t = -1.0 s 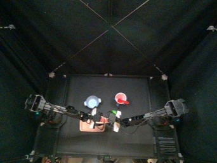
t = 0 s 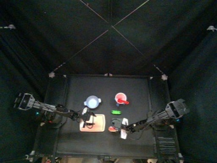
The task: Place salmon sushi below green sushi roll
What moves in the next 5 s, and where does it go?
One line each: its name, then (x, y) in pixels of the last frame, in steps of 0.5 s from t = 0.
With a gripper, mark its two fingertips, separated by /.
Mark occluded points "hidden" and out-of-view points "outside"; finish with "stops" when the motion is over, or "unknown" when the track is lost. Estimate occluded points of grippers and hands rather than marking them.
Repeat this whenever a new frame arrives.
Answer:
salmon sushi: (113, 129) (114, 129) (114, 129) (115, 128) (116, 128) (118, 128) (119, 129) hidden hidden hidden (119, 131)
right gripper: (113, 131)/(114, 127) (114, 131)/(114, 127) (114, 131)/(115, 126) (115, 130)/(115, 126) (116, 130)/(116, 126) (118, 130)/(118, 126) (119, 131)/(119, 127) (118, 132)/(119, 128) stops

